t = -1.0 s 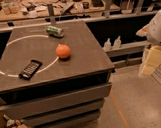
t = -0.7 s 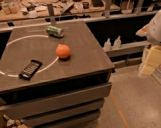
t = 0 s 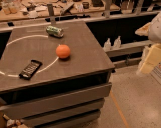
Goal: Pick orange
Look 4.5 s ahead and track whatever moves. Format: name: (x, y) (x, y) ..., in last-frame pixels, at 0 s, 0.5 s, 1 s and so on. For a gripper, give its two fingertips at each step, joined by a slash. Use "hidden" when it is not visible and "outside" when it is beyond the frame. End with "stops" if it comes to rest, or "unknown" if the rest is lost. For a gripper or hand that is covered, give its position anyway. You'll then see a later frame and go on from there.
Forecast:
orange: (63, 51) (63, 51) (63, 51) (63, 51) (63, 51) (63, 51) (63, 51) (63, 51) (63, 51) (62, 45)
robot gripper: (136, 32)/(140, 73) (122, 36)/(120, 70) (108, 32)/(101, 63) (106, 32)/(98, 63) (99, 34)/(91, 63) (89, 38)/(81, 64) (80, 40)/(71, 64) (72, 41)/(65, 62) (63, 45)/(60, 58) (63, 39)/(59, 51)

